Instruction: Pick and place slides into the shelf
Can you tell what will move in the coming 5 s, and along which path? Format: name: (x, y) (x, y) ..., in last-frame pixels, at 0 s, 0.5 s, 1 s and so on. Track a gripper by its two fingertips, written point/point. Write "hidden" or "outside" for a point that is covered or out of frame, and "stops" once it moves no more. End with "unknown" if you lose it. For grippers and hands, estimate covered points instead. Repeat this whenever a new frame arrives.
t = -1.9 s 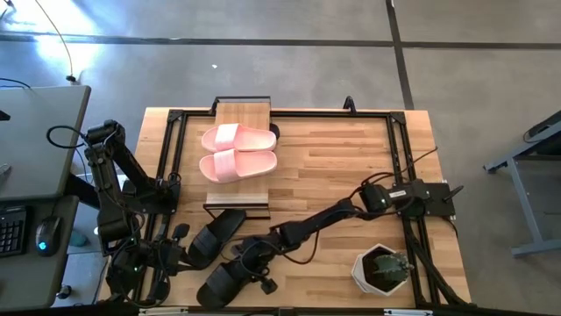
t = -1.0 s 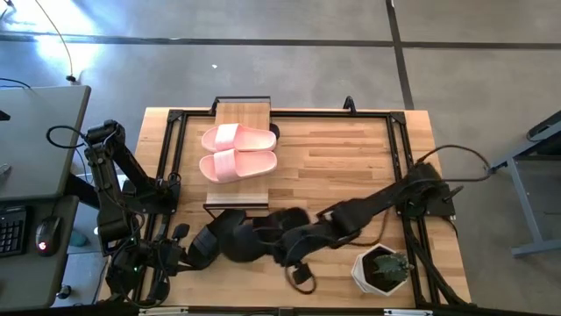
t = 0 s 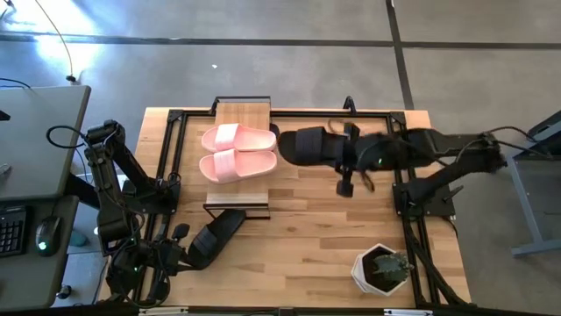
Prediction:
black slide sandal: (323, 149) (321, 162) (304, 176) (282, 191) (275, 196) (276, 197) (279, 197) stops
robot's left gripper: (202, 269)/(202, 269) (202, 268)/(202, 268) (202, 268)/(202, 268) (203, 267)/(203, 267) (203, 267)/(203, 267) (202, 268)/(202, 268) (200, 273)/(200, 273) (200, 284)/(200, 285) (198, 268)/(198, 268) (197, 251)/(197, 251) (198, 267)/(198, 267)
robot's right gripper: (320, 161)/(320, 161) (319, 168)/(319, 168) (305, 184)/(305, 184) (286, 202)/(286, 202) (277, 206)/(277, 206) (278, 209)/(278, 205) (284, 205)/(283, 199) (295, 201)/(294, 194) (286, 229)/(284, 222) stops

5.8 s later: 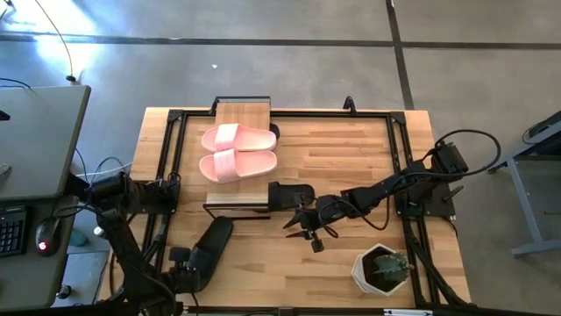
black slide sandal: (208, 254) (208, 254) (208, 254) (208, 254) (208, 251) (209, 248) (211, 248) (221, 259) (230, 270) (239, 286) (251, 278)
robot's left gripper: (192, 277)/(192, 277) (194, 276)/(194, 276) (192, 278)/(191, 281) (189, 268)/(187, 278) (198, 267)/(196, 275) (201, 257)/(199, 264) (201, 254)/(201, 260) (202, 257)/(202, 258) (210, 272)/(210, 272) (220, 284)/(220, 284) (226, 267)/(226, 267)
robot's right gripper: (286, 236)/(283, 228) (286, 236)/(283, 228) (286, 236)/(283, 228) (286, 236)/(283, 228) (286, 236)/(283, 228) (286, 236)/(283, 228) (286, 235)/(283, 228) (286, 235)/(283, 228) (286, 235)/(283, 227) (297, 245)/(293, 237) (304, 253)/(300, 245)

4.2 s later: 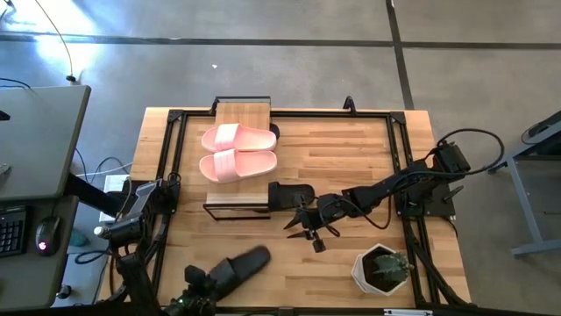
black slide sandal: (234, 275) (245, 283) (254, 271) (257, 264) (261, 258) (267, 250) (265, 248) (264, 248) (263, 245) (272, 205) (291, 186)
robot's left gripper: (215, 280)/(215, 280) (222, 282)/(222, 282) (233, 256)/(233, 256) (235, 252)/(235, 252) (238, 247)/(238, 247) (242, 241)/(242, 241) (241, 241)/(241, 241) (240, 240)/(241, 244) (237, 240)/(239, 256) (234, 248)/(235, 261) (234, 249)/(234, 259)
robot's right gripper: (286, 237)/(284, 229) (304, 251)/(300, 243) (304, 253)/(301, 245) (303, 252)/(300, 243) (307, 260)/(301, 245) (304, 255)/(300, 241) (300, 245)/(300, 243) (300, 243)/(299, 240) (299, 239)/(298, 237) (298, 220)/(297, 217) (322, 203)/(322, 201)

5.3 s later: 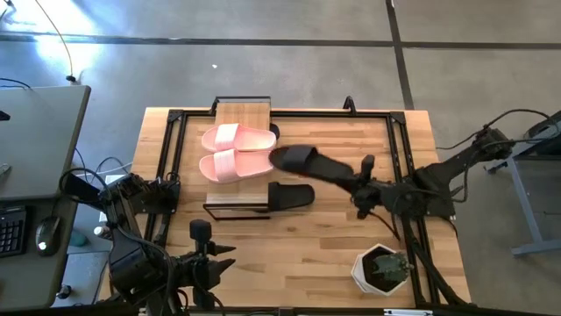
black slide sandal: (311, 165) (329, 163) (329, 176) (324, 175) (321, 174) (321, 175) (321, 176) (321, 176) (321, 176) (315, 174) (299, 172)
robot's left gripper: (235, 248)/(235, 257) (236, 246)/(236, 255) (241, 234)/(243, 242) (256, 204)/(258, 212) (260, 187)/(263, 195) (278, 228)/(276, 238) (298, 178)/(295, 186) (277, 125)/(277, 132) (251, 113)/(252, 120) (214, 108)/(217, 114) (210, 111)/(213, 117)
robot's right gripper: (336, 183)/(336, 181) (349, 179)/(349, 177) (346, 188)/(346, 186) (341, 189)/(340, 187) (340, 190)/(339, 186) (339, 193)/(339, 185) (334, 185)/(336, 177) (333, 176)/(336, 173) (325, 170)/(328, 168) (319, 168)/(321, 167) (299, 170)/(301, 169)

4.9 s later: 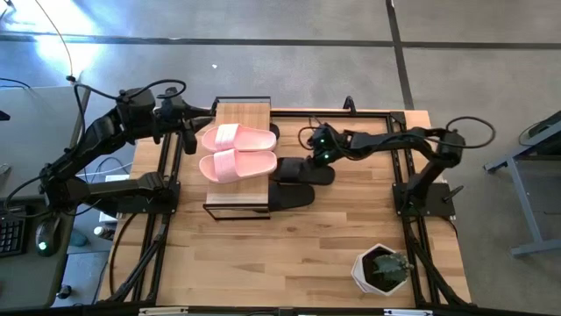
black slide sandal: (301, 171) (293, 174) (291, 176) (290, 178) (290, 178) (290, 179) (290, 179) (290, 179) (289, 178) stops
robot's right gripper: (303, 167)/(305, 166) (289, 180)/(291, 178) (287, 179)/(289, 177) (284, 179)/(285, 178) (281, 184)/(282, 182) (283, 186)/(283, 183) (288, 179)/(289, 176) (308, 181)/(308, 177) (317, 198)/(317, 197) (319, 190)/(319, 190) (318, 181)/(318, 181)

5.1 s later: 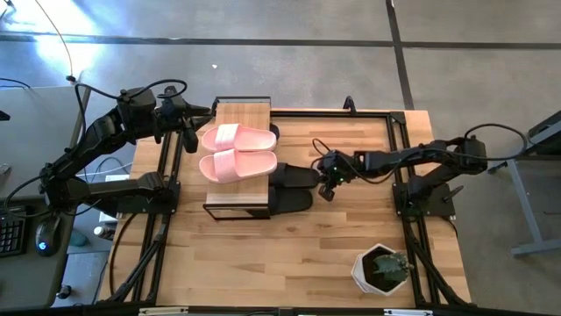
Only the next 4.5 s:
black slide sandal: (280, 201) (280, 201) (280, 201) (277, 201) (276, 201) (276, 201) (276, 201) (276, 201) (274, 202) (265, 204)
robot's right gripper: (318, 180)/(318, 180) (329, 172)/(329, 172) (325, 175)/(325, 175) (313, 174)/(313, 174) (309, 170)/(309, 170) (305, 171)/(305, 171) (318, 154)/(318, 154) (320, 190)/(320, 190) (313, 194)/(313, 194) (296, 204)/(296, 204)

